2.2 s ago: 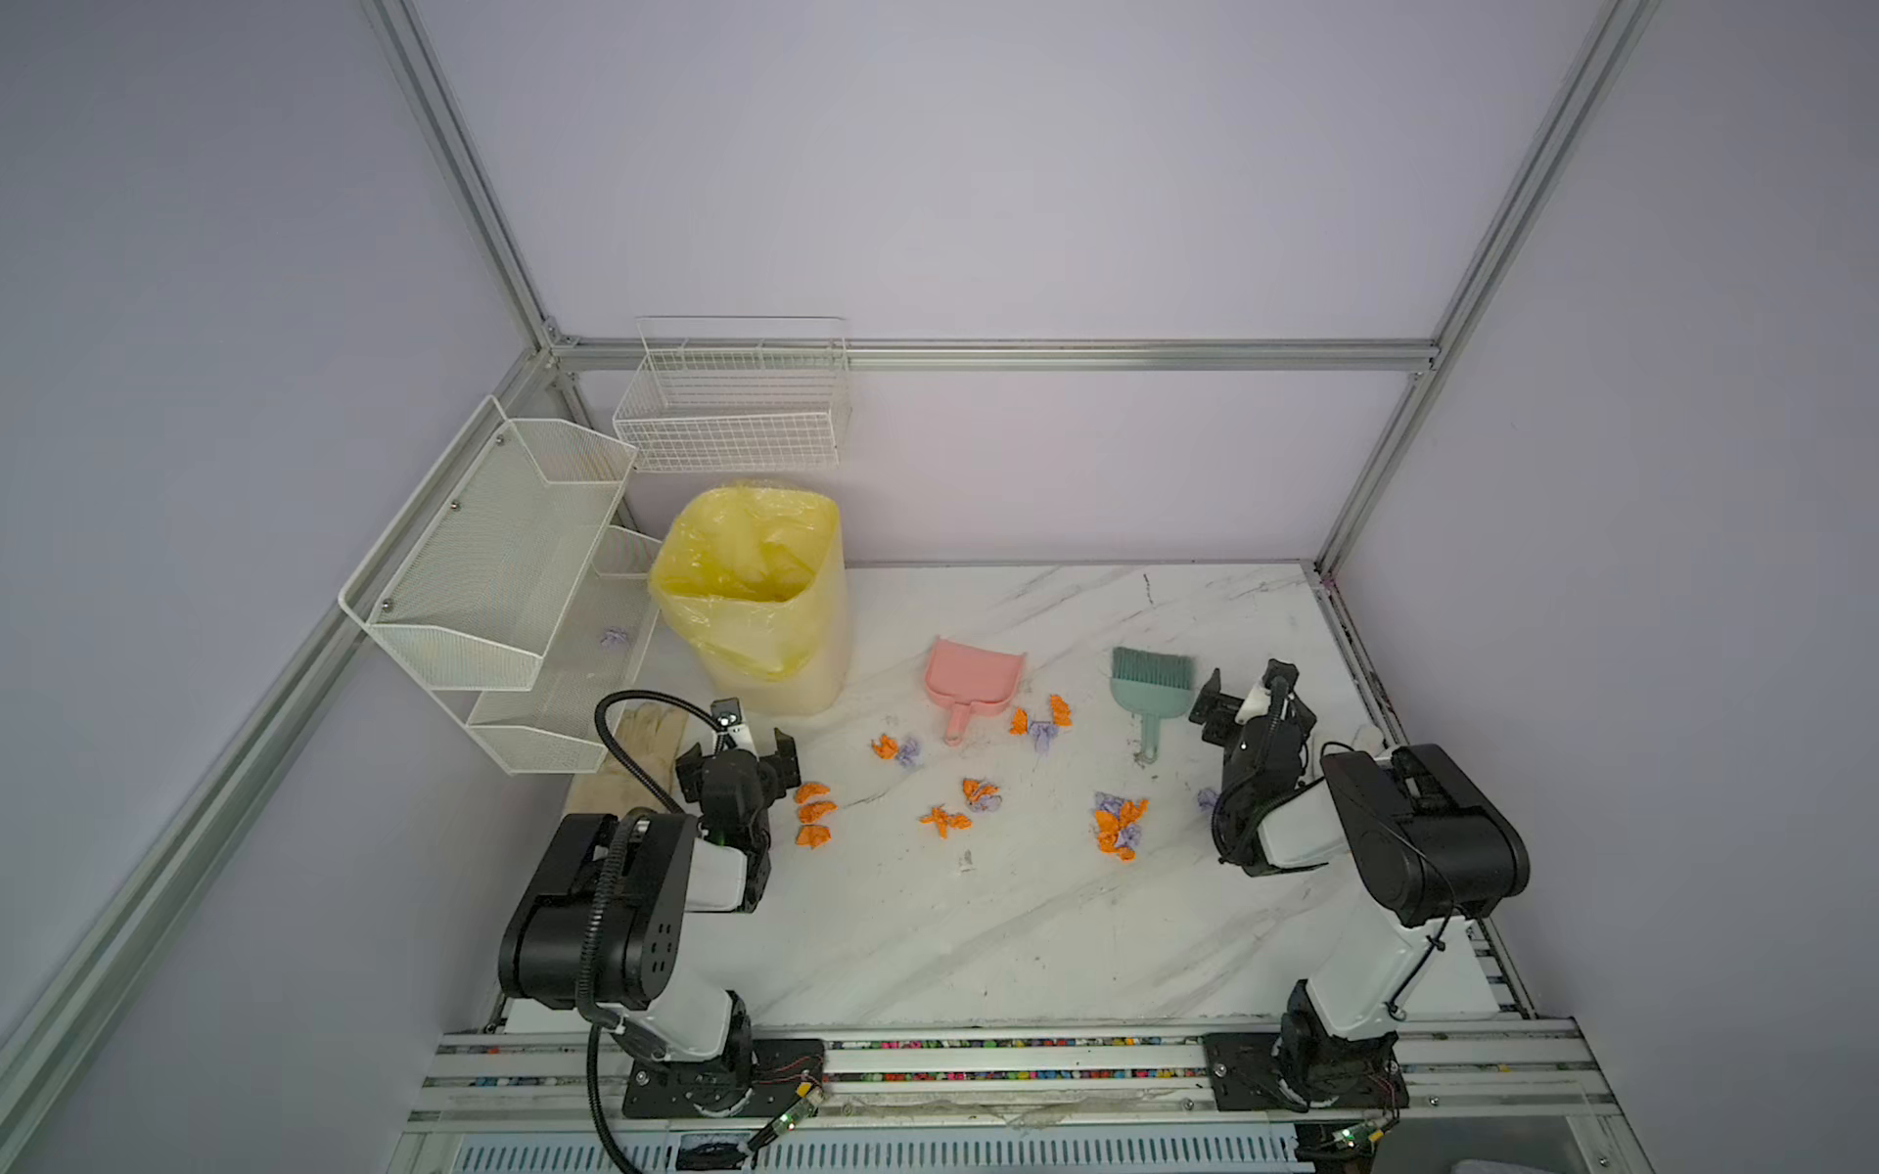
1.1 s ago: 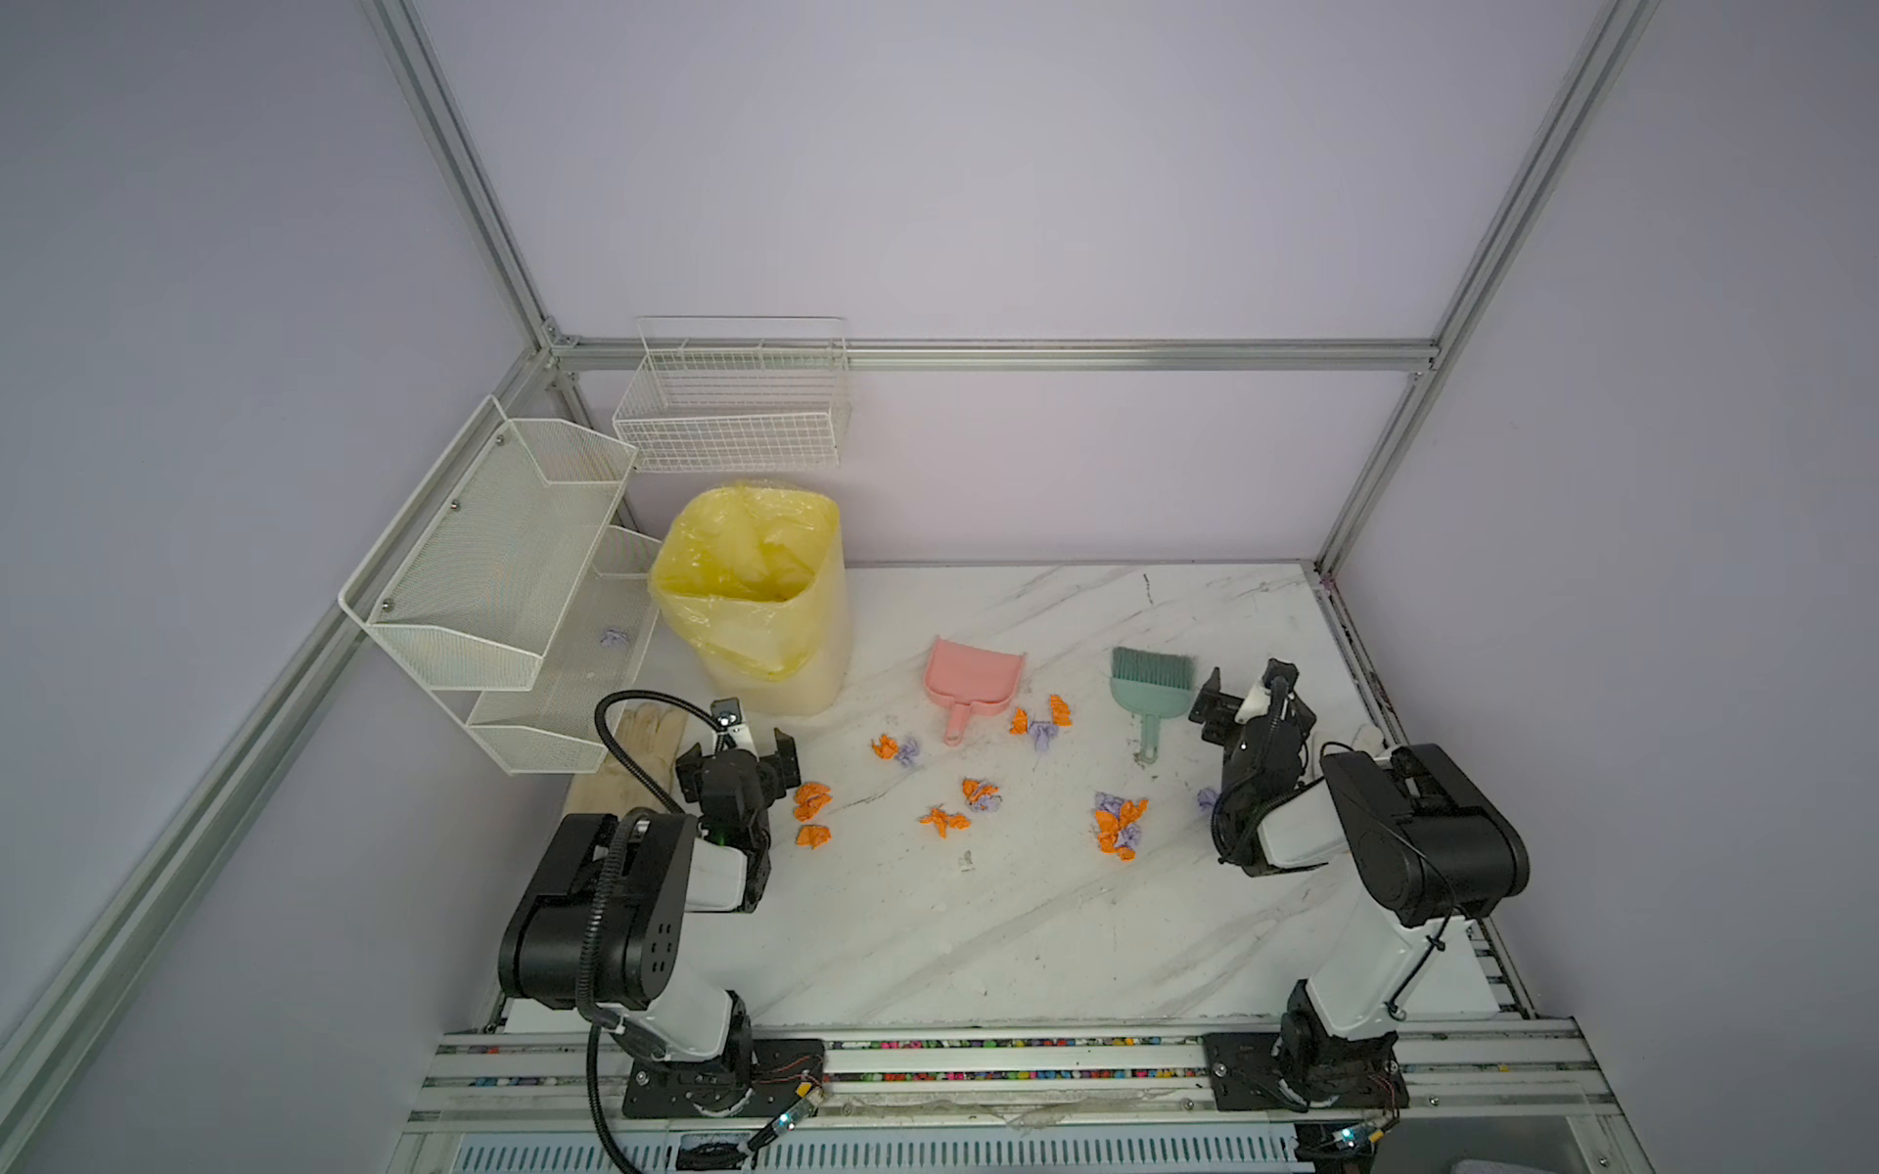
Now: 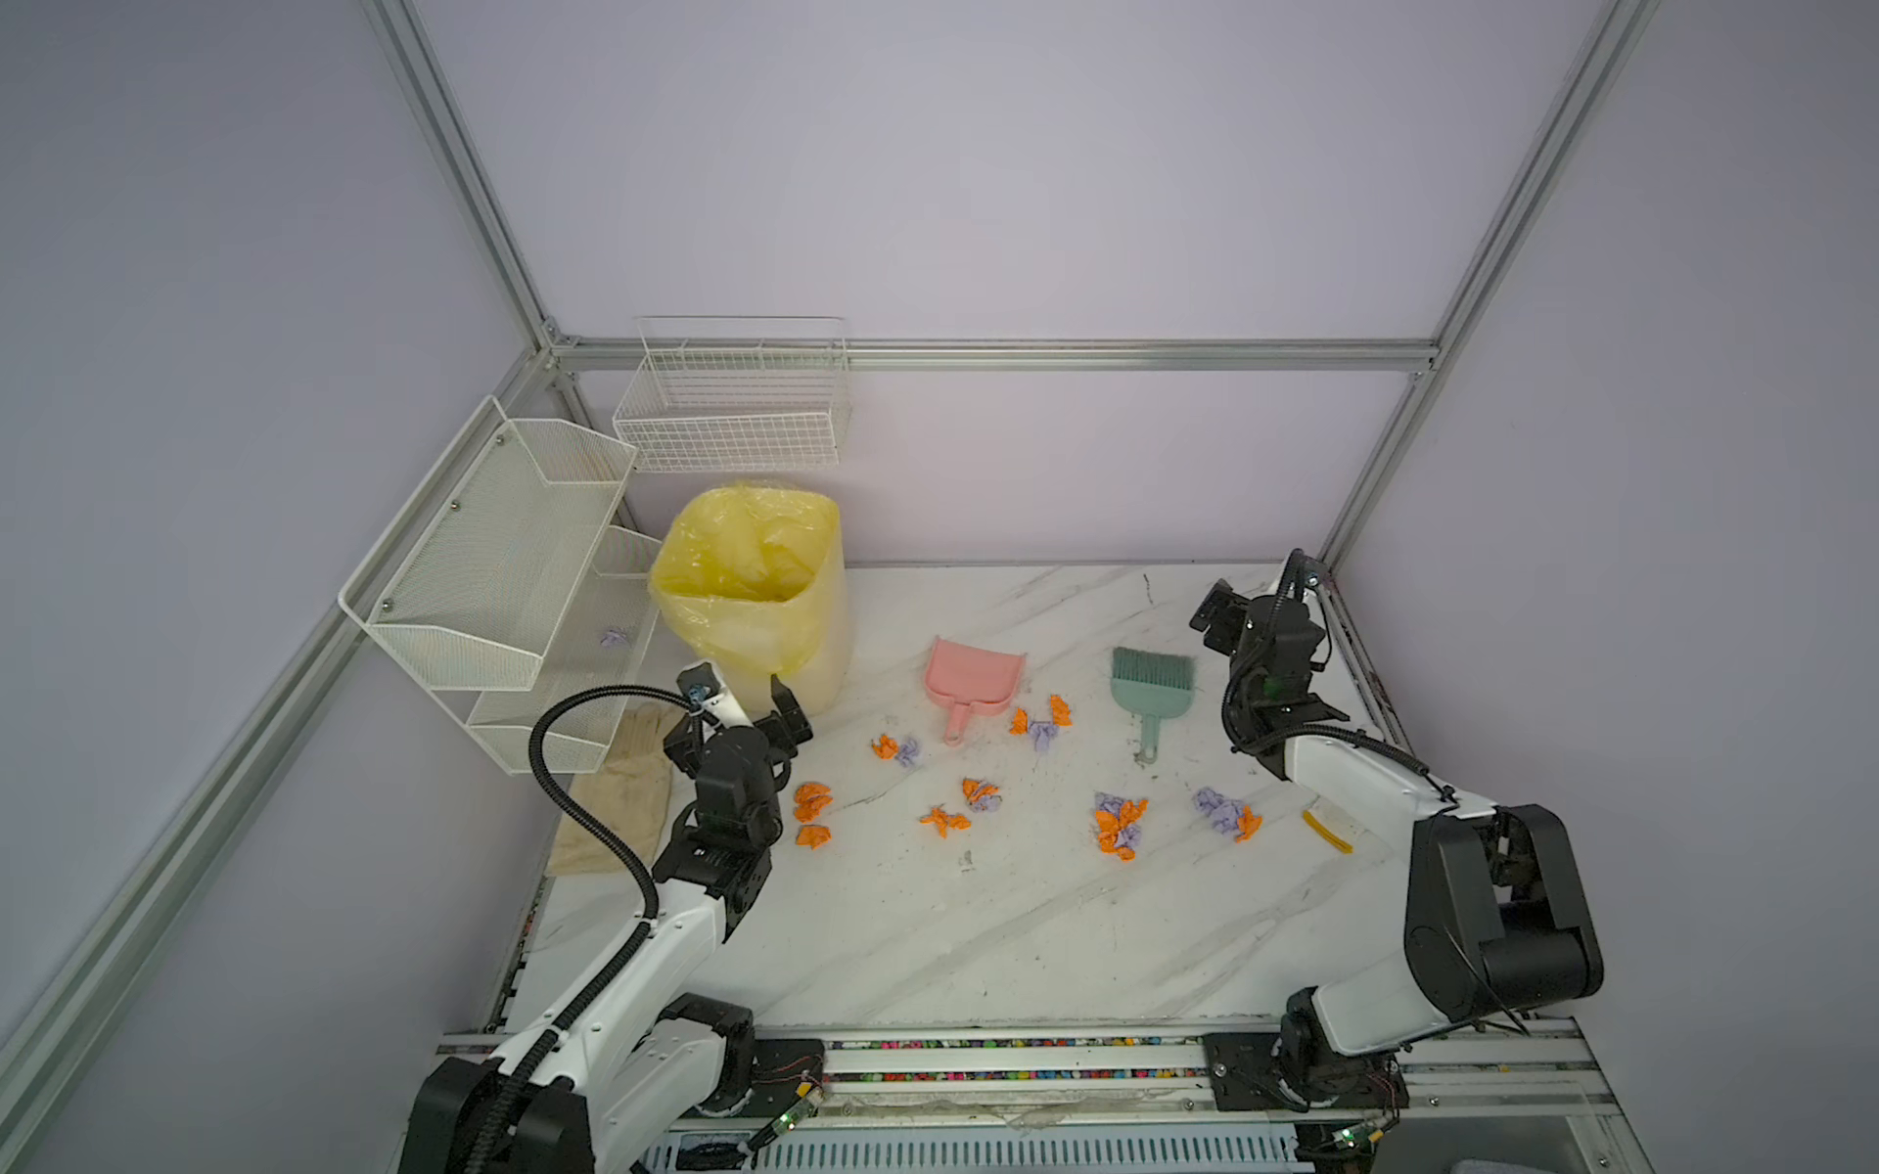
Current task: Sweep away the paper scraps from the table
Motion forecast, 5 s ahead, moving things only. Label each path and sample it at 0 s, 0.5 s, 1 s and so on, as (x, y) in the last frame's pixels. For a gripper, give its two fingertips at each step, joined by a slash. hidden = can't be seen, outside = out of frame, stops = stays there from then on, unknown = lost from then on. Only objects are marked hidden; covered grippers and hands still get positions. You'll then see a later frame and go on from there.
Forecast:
robot's left gripper: (695, 709)/(773, 679) (908, 645)/(985, 641) (1047, 661)/(1115, 664) (1088, 693)/(1153, 695) (1092, 690)/(1148, 696) (1062, 682)/(1099, 684) (1049, 684)/(1087, 686) (1059, 688)/(1085, 689) (1061, 686)/(1083, 686) stops
robot's right gripper: (1219, 583)/(1287, 613) (1227, 620)/(1289, 656) (1228, 622)/(1285, 661) (1225, 633)/(1281, 672) (1224, 635)/(1279, 673) (1220, 637)/(1275, 675) (1216, 635)/(1268, 674) stops

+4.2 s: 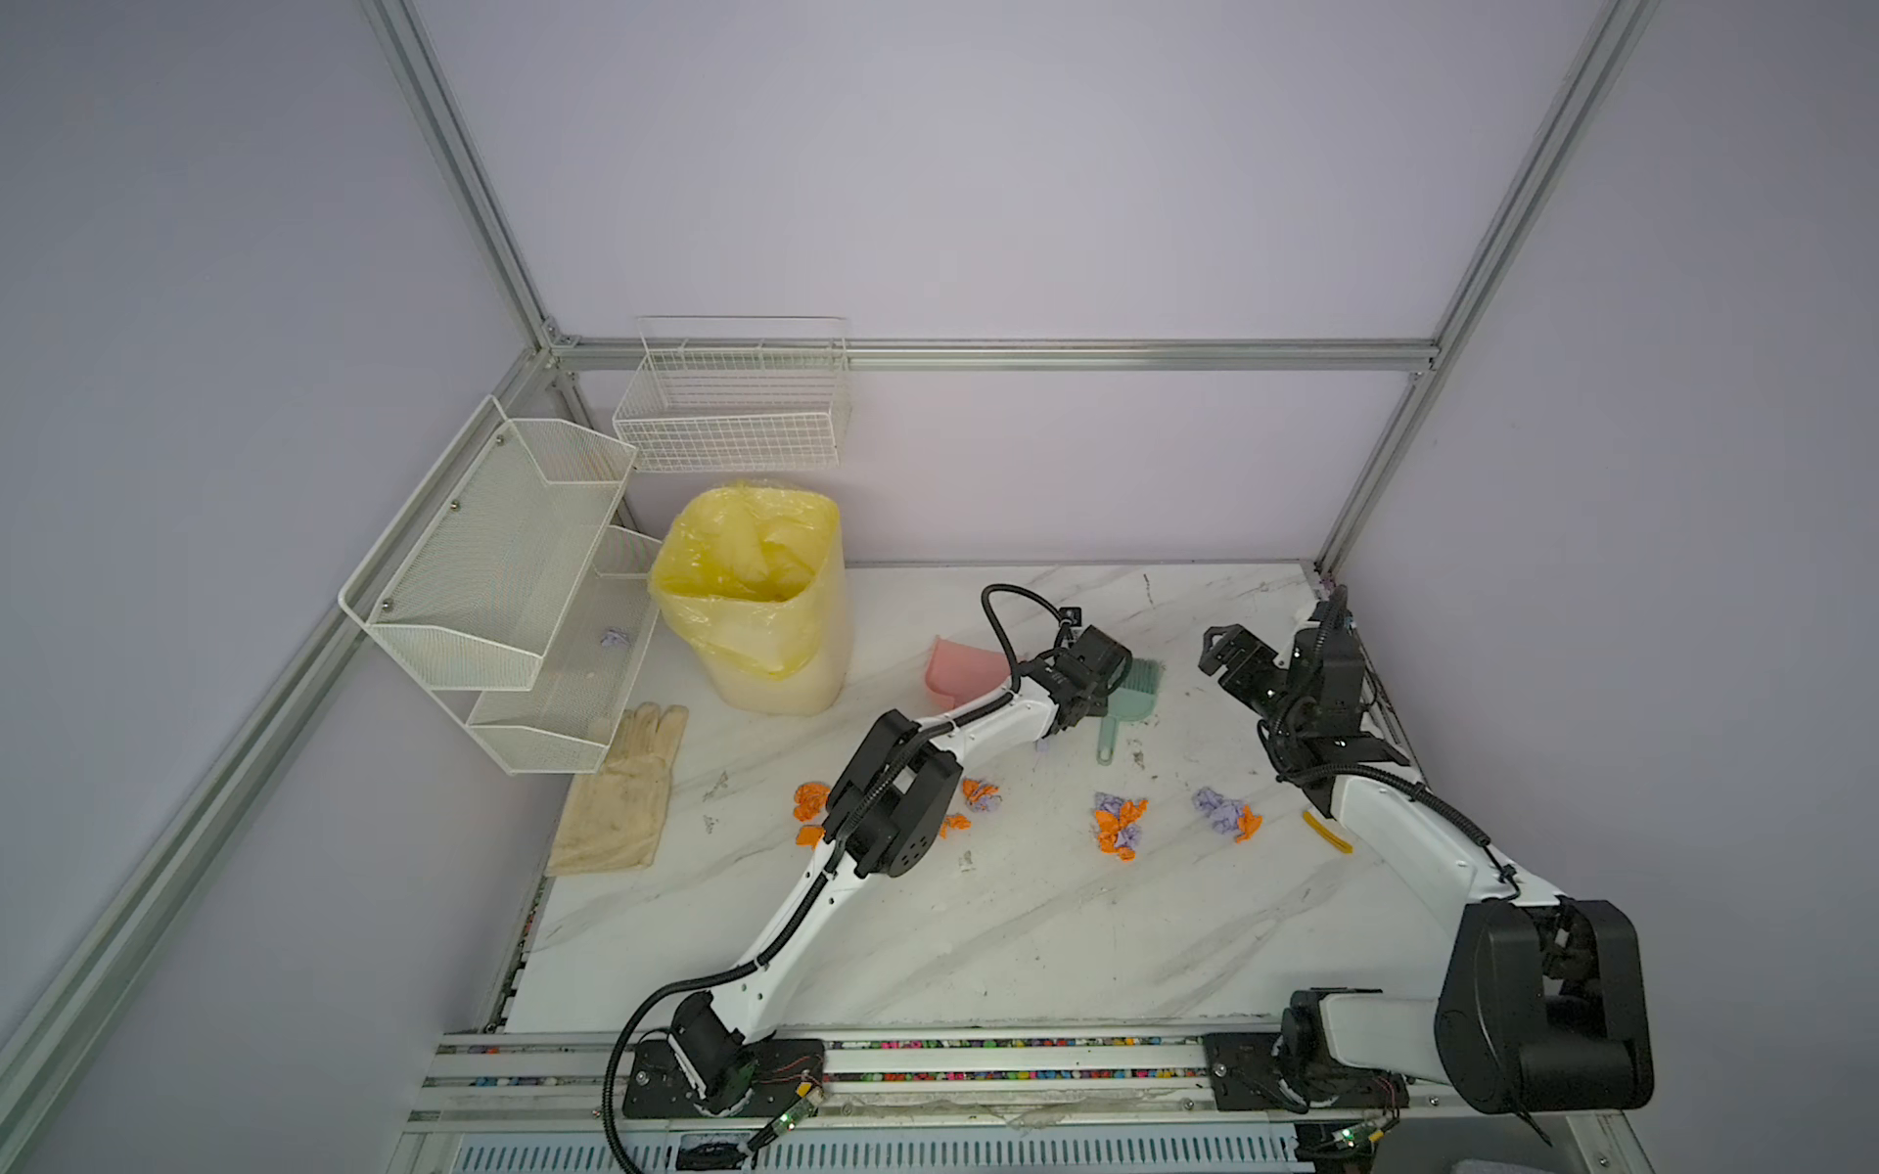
green hand brush: (1119, 696) (1117, 692) (1115, 688) (1113, 684) (1111, 662) (1103, 644) (1075, 631) (1054, 625) stops
robot's left gripper: (1064, 684)/(1082, 684) (1072, 682)/(1078, 682) (1074, 681)/(1076, 681) (1071, 675)/(1073, 675) (1065, 668)/(1066, 668) (1069, 635)/(1071, 634) (1031, 632)/(1033, 632) (1009, 643)/(1011, 642) stops
robot's right gripper: (1210, 632)/(1260, 670) (1209, 632)/(1259, 671) (1207, 633)/(1257, 671) (1206, 633)/(1256, 671) (1200, 635)/(1249, 672) (1173, 646)/(1217, 674) (1169, 661)/(1204, 682) (1107, 683)/(1132, 701) (1088, 689)/(1103, 709) (1069, 674)/(1076, 684) (1068, 670)/(1073, 678)

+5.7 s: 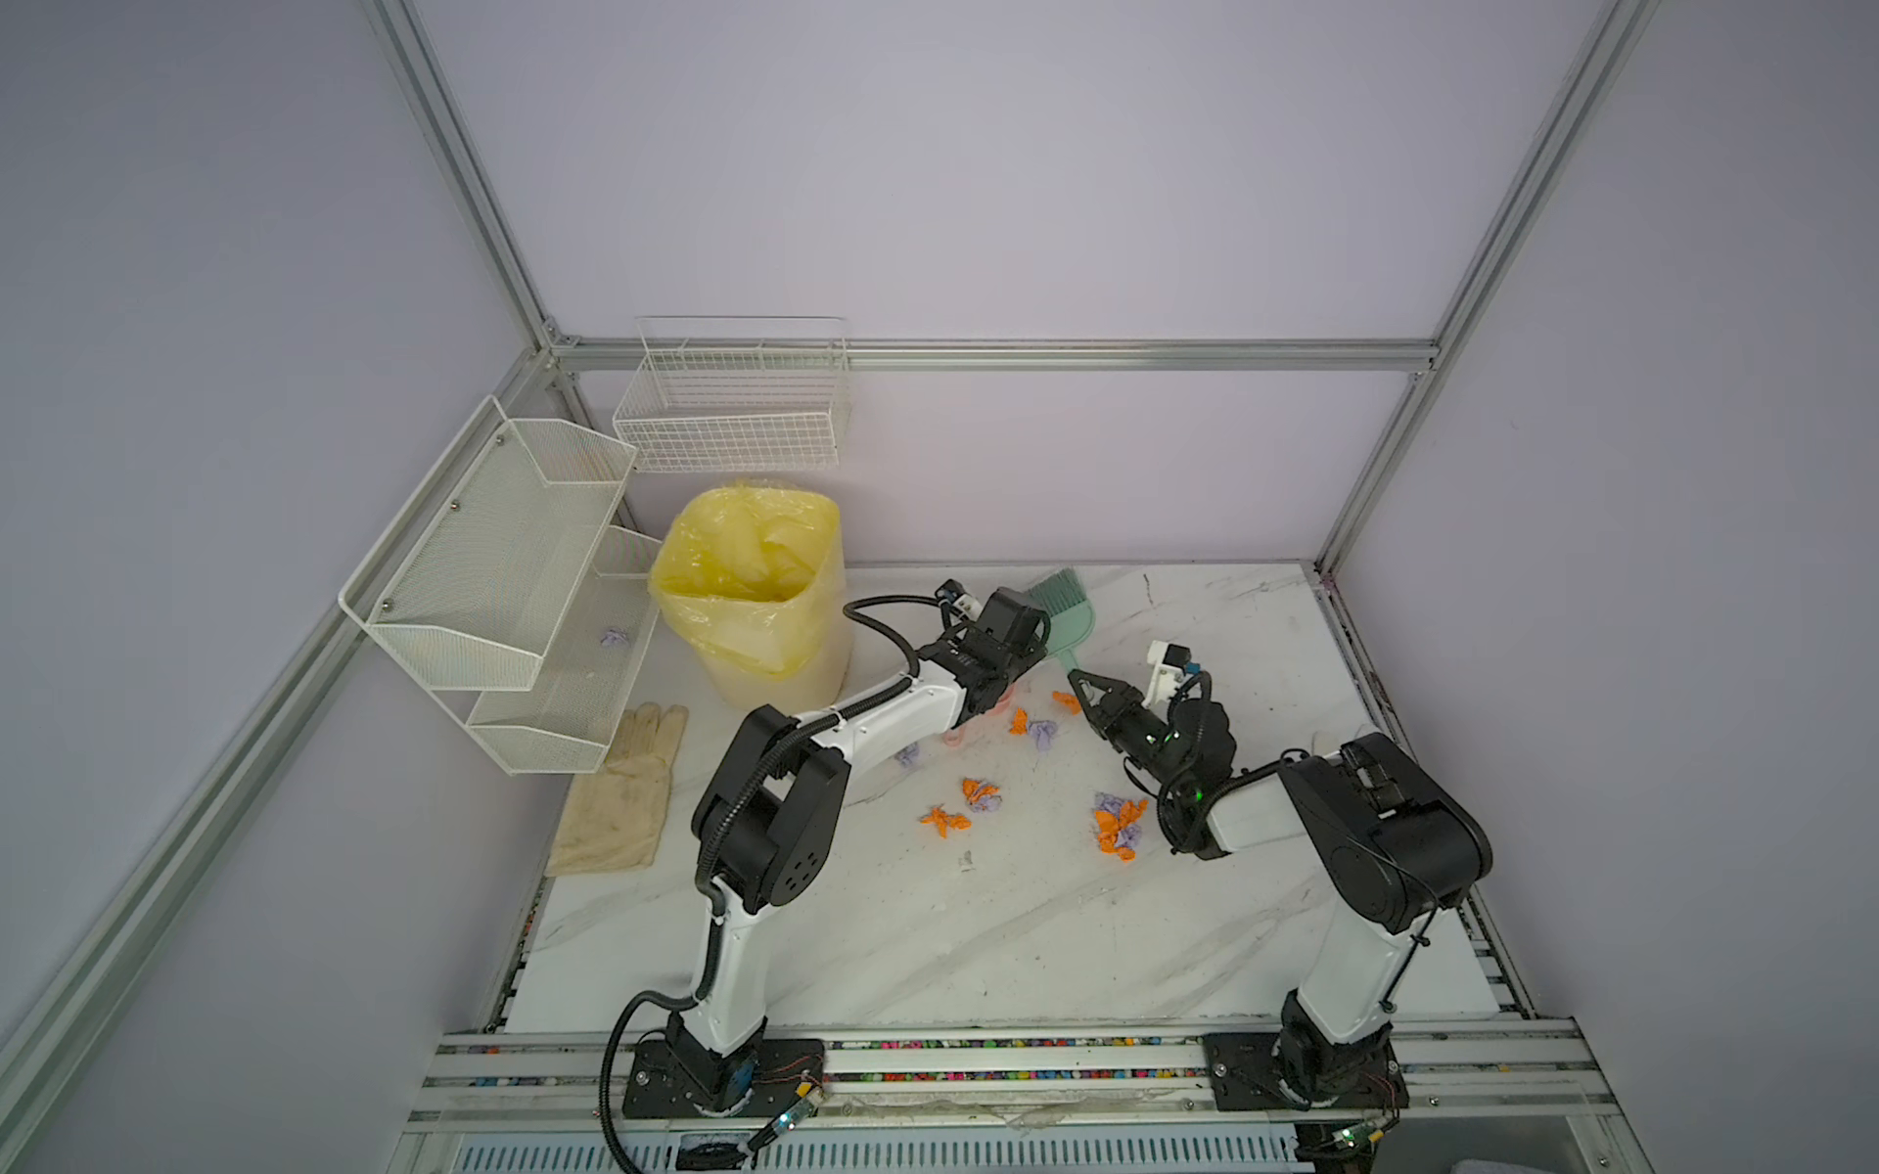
green hand brush: (1057, 616) (1060, 601) (1072, 588) (1108, 600) (1113, 605) (1114, 606) (1129, 614) (1156, 631) (1167, 651) (1158, 654) (1139, 647)
pink dustpan: (969, 684) (969, 684) (969, 684) (969, 684) (969, 684) (969, 684) (971, 682) (974, 677) (972, 672) (975, 679) (983, 727)
robot's left gripper: (1014, 643)/(1015, 642) (981, 649)/(1030, 617) (925, 653)/(999, 644) (906, 702)/(967, 710) (908, 718)/(944, 724) (926, 722)/(952, 726) (934, 726)/(951, 729) (945, 734)/(947, 734) (943, 730)/(944, 730) (929, 731)/(931, 731) (932, 775)/(934, 775)
robot's right gripper: (1069, 676)/(1071, 679) (1075, 656)/(1077, 659) (1098, 646)/(1101, 649) (1134, 648)/(1139, 650) (1139, 652)/(1144, 655) (1141, 657)/(1146, 659) (1148, 664)/(1153, 666) (1179, 674)/(1186, 676) (1187, 682)/(1194, 685) (1175, 692)/(1183, 694) (1130, 680)/(1138, 681)

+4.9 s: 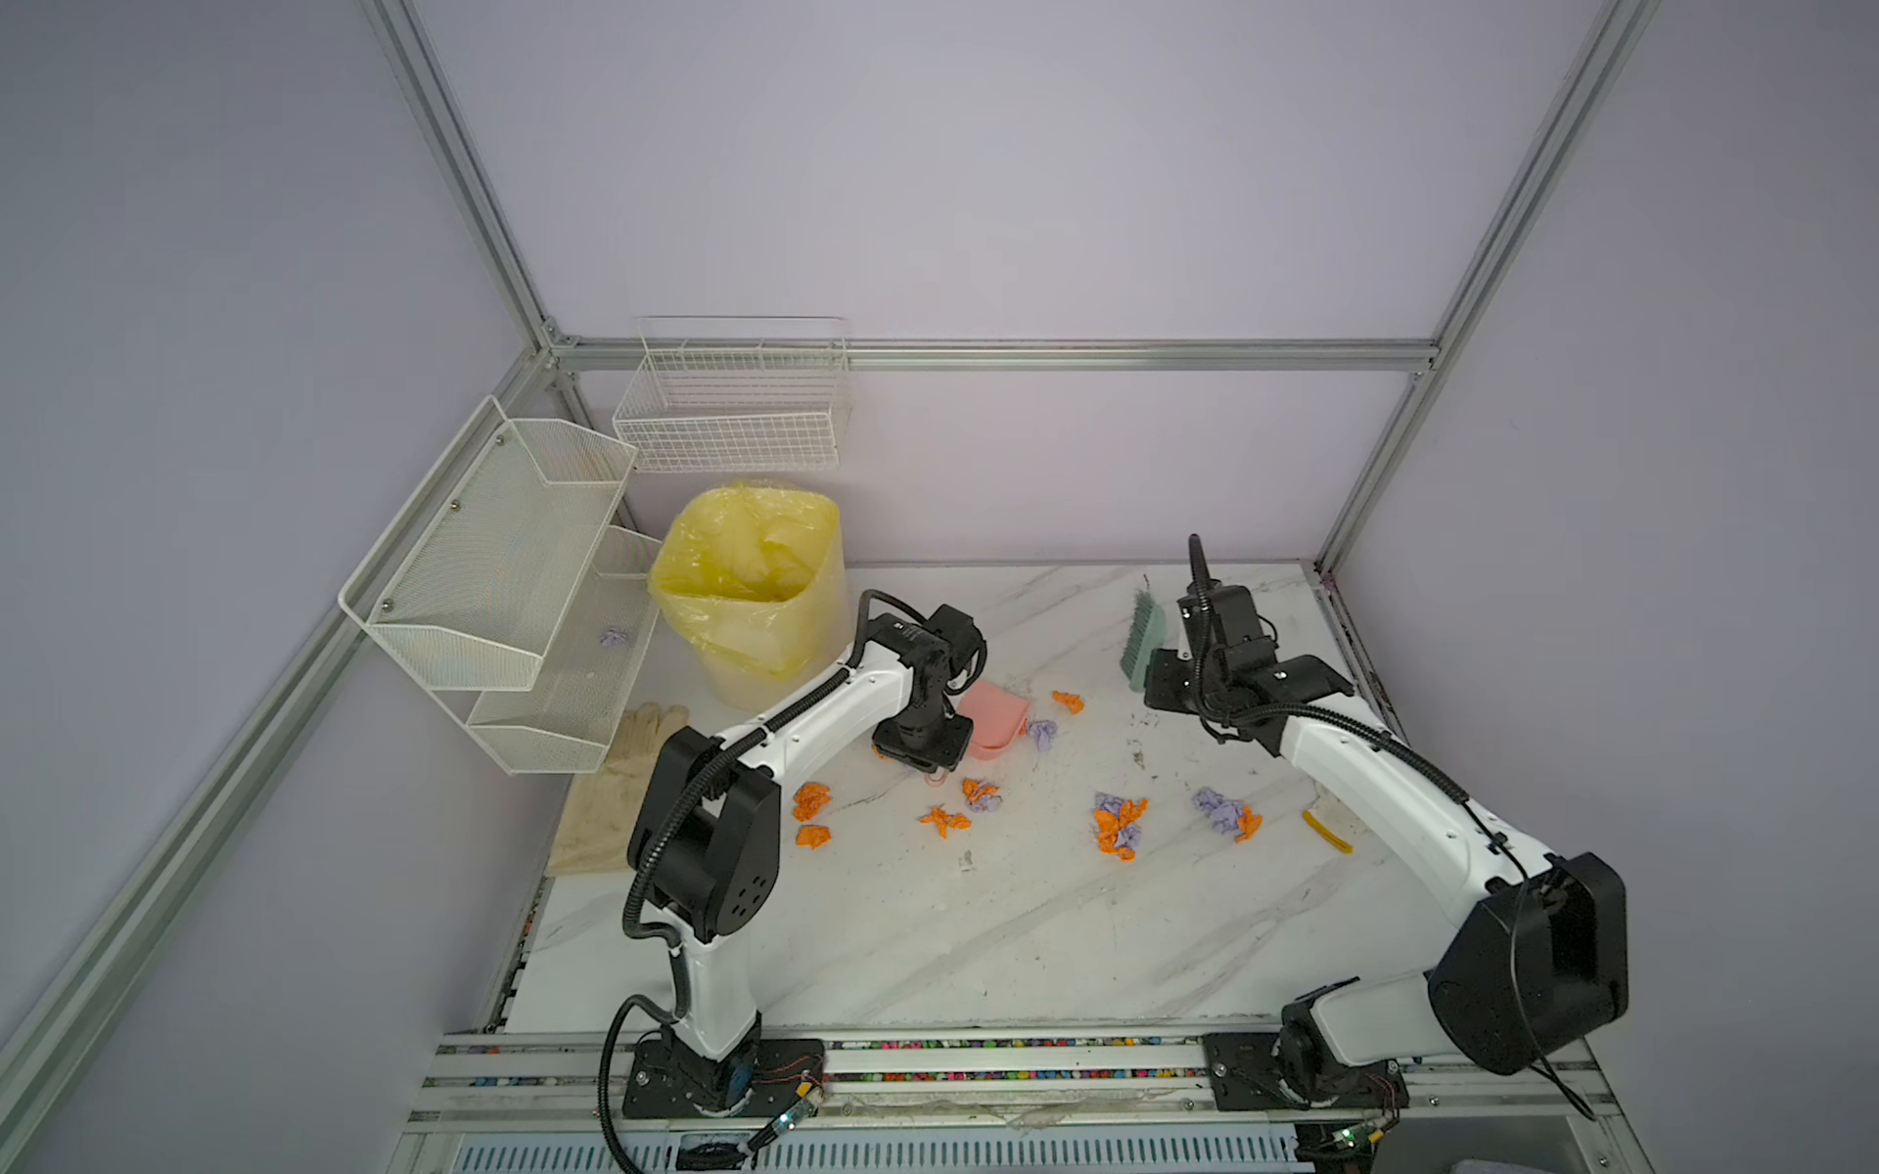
green hand brush: (1145, 646) (1122, 652) (1105, 657) (1072, 672) (1053, 682) (1071, 680) (1053, 704) (1041, 679) (1052, 679) (1026, 694) (1022, 669)
pink dustpan: (983, 722) (981, 743) (979, 762) (986, 765) (986, 763) (986, 760) (987, 760) (991, 760) (993, 757) stops
orange paper scrap: (1069, 701) (1069, 701) (1064, 702) (1049, 704) (1030, 704) (1030, 704) (1030, 704) hidden (1030, 692) (1002, 708) (1004, 701)
purple paper scrap: (1042, 731) (1042, 731) (1042, 731) (1042, 731) (1040, 731) (1040, 732) (1030, 737) hidden (1021, 747) (1005, 759) (1001, 757)
robot's left gripper: (932, 767)/(934, 768) (926, 786)/(928, 786) (920, 804)/(922, 805) (928, 812)/(930, 813) (928, 798)/(930, 799) stops
robot's right gripper: (1156, 678)/(1164, 679) (1130, 686)/(1138, 686) (1126, 689)/(1134, 689) (1091, 706)/(1098, 705) (1083, 709)/(1091, 707) (1096, 711)/(1103, 709) (1070, 739)/(1077, 738) (1068, 703)/(1075, 702) (1073, 702)/(1080, 700) (1055, 729)/(1062, 726) (1053, 704)/(1060, 701)

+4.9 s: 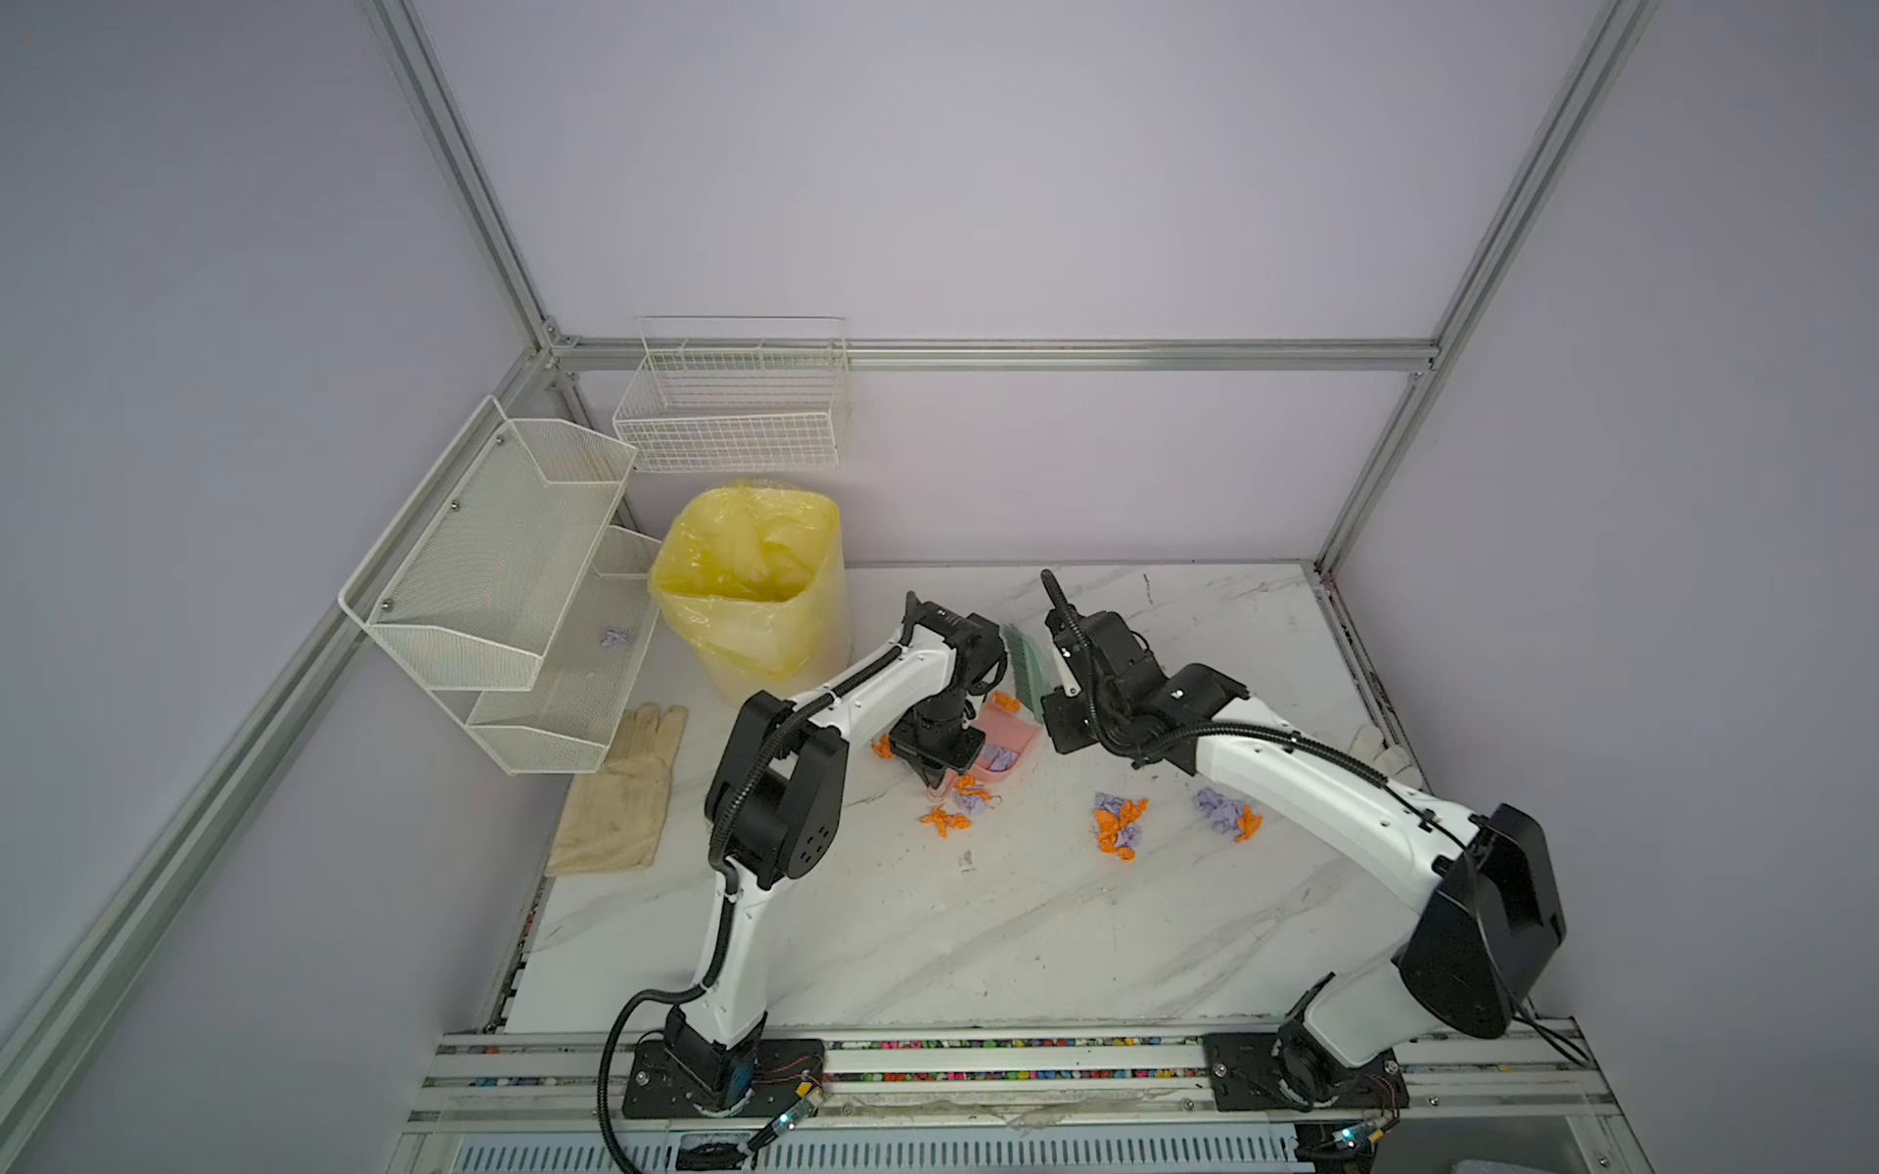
green hand brush: (1028, 675) (1001, 646) (1010, 704) (1007, 693) (989, 654) (977, 649) (978, 676) (996, 675) (1029, 668) (1062, 660) (1075, 657)
pink dustpan: (989, 745) (989, 743) (983, 740) (980, 737) (975, 737) (968, 738) (963, 740) (964, 718) (966, 665) (968, 611) (927, 558)
orange paper scrap: (1004, 701) (1004, 699) hidden hidden hidden hidden (960, 707) hidden hidden (957, 575) (913, 544)
purple paper scrap: (1001, 757) (1001, 757) (998, 754) (994, 748) (988, 748) (979, 748) (972, 748) (973, 728) (976, 677) (979, 625) (940, 573)
robot's left gripper: (934, 787)/(936, 787) (935, 788)/(936, 788) (933, 789)/(935, 790) (932, 783)/(933, 784) (925, 780)/(927, 781) (917, 786)/(918, 787) (911, 785)/(913, 786) (910, 784)/(912, 784) (916, 751)/(918, 752) (918, 695)/(920, 695) (886, 619)/(888, 619)
robot's right gripper: (1058, 708)/(1065, 705) (1036, 683)/(1042, 679) (1033, 731)/(1039, 727) (1047, 721)/(1054, 717) (1023, 662)/(1029, 658) (998, 670)/(1003, 665) (1012, 710)/(1017, 705) (1032, 697)/(1037, 693) (1097, 663)/(1104, 662) (1105, 680)/(1111, 680) (1107, 691)/(1114, 691)

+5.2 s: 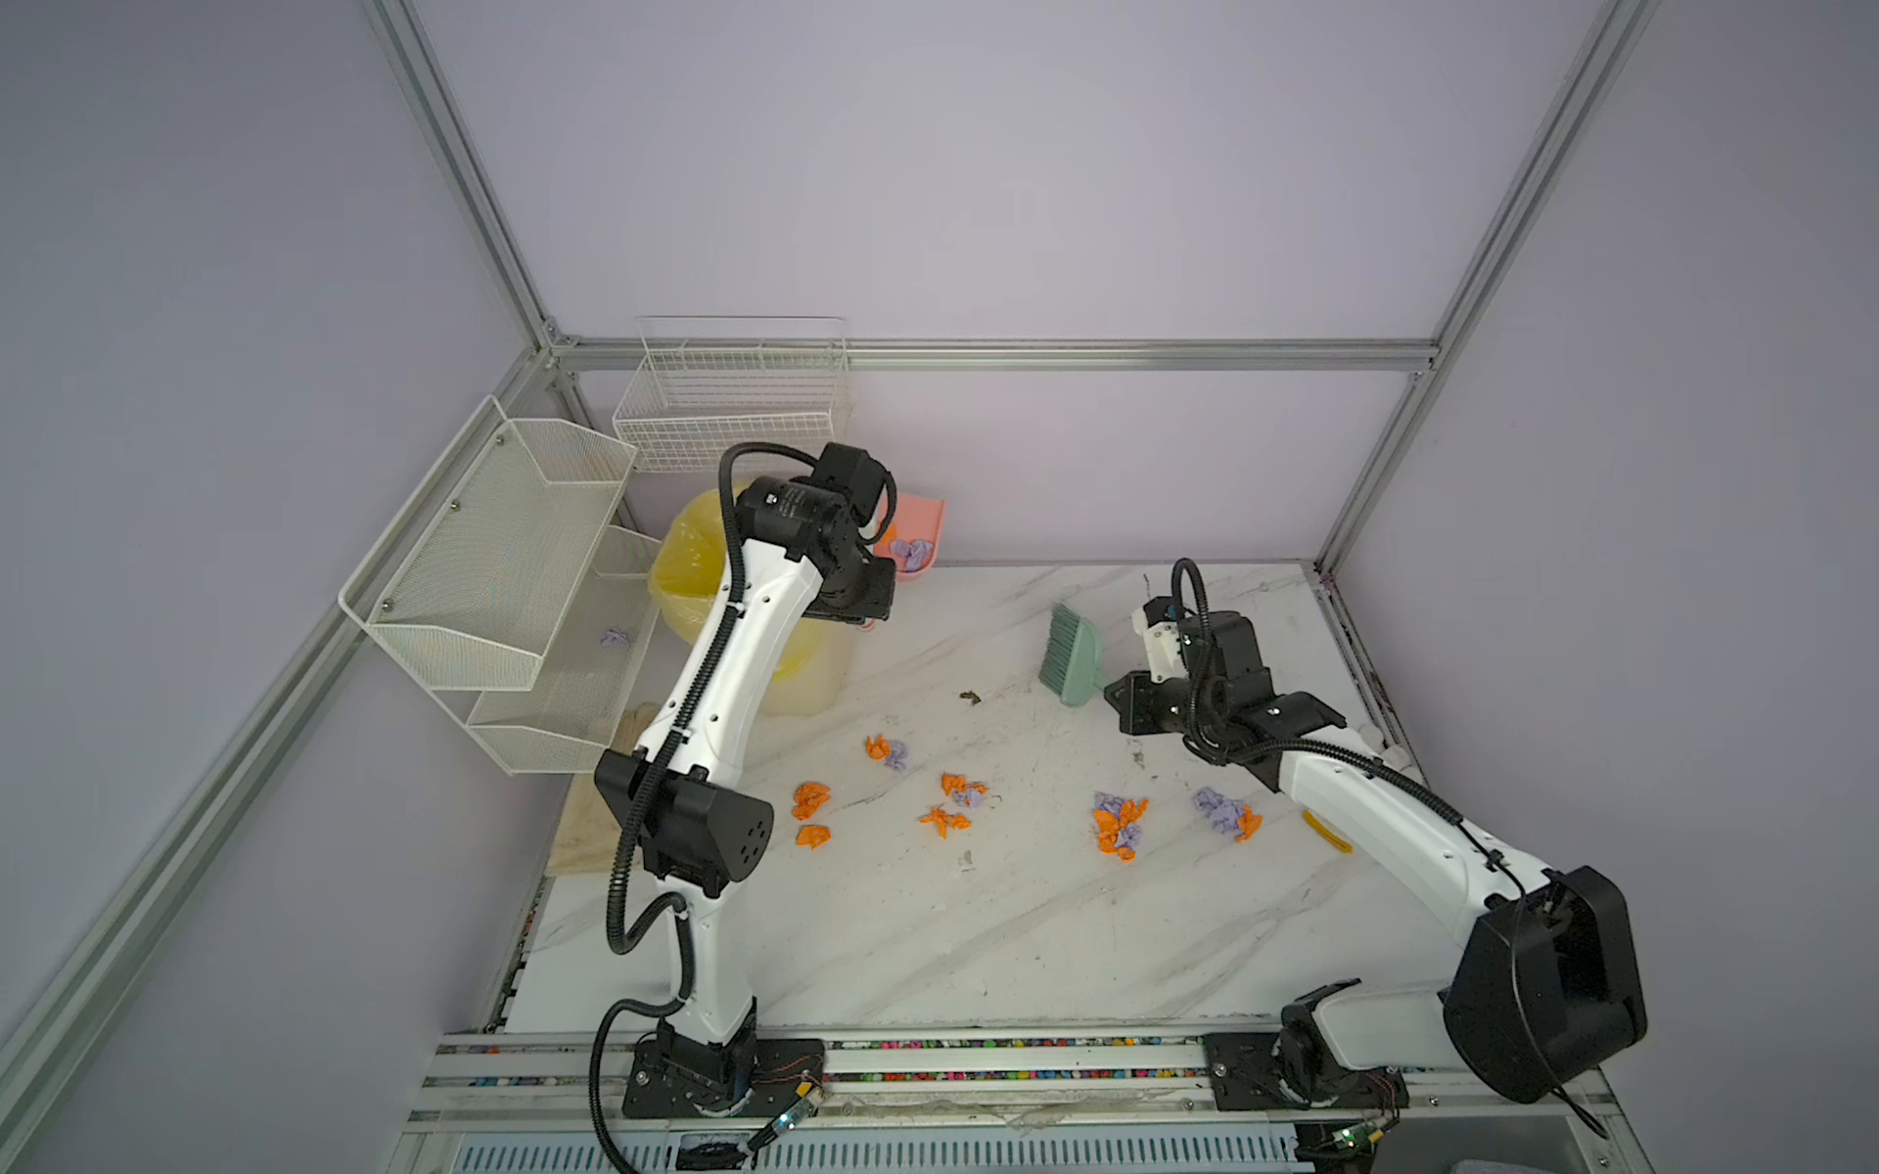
green hand brush: (1075, 657) (1072, 669) (1069, 666) (1066, 669) (1066, 674) (1066, 671) (1117, 664) (1186, 657) hidden (1242, 802) (1163, 743)
pink dustpan: (898, 537) (825, 490) (696, 475) (662, 502) (673, 505) (686, 497) (772, 494) (932, 541) (1003, 602) (1011, 631) (995, 657)
orange paper scrap: (884, 522) (813, 487) hidden hidden hidden hidden hidden hidden hidden hidden hidden
purple paper scrap: (913, 552) (846, 508) hidden hidden hidden hidden hidden hidden hidden hidden hidden
orange paper scrap: (1245, 825) (1245, 825) (1245, 825) (1245, 825) (1245, 825) (1245, 825) (1245, 825) (1245, 825) (1245, 825) (1218, 804) (1136, 743)
purple paper scrap: (1227, 816) (1227, 816) (1227, 816) (1227, 816) (1227, 816) (1227, 816) (1227, 816) (1227, 816) (1227, 816) (1203, 802) (1130, 760)
purple paper scrap: (1210, 798) (1210, 798) (1210, 798) (1210, 798) (1210, 798) (1210, 798) (1210, 798) (1210, 798) (1210, 798) (1197, 798) (1160, 798)
robot's left gripper: (859, 610)/(861, 610) (796, 578)/(798, 578) (704, 584)/(707, 584) (656, 593)/(658, 594) (650, 561)/(652, 562) (660, 563)/(660, 565) (709, 569)/(711, 570) (892, 637)/(894, 638) (950, 680)/(952, 681) (954, 698)/(956, 699) (934, 704)/(936, 705)
robot's right gripper: (1107, 693)/(1113, 693) (1107, 703)/(1113, 702) (1105, 701)/(1111, 701) (1101, 703)/(1107, 703) (1101, 708)/(1107, 707) (1098, 709)/(1104, 708) (1130, 700)/(1137, 700) (1236, 704)/(1245, 706) (1277, 773)/(1286, 775) (1234, 806)/(1243, 808) (1164, 735)/(1172, 736)

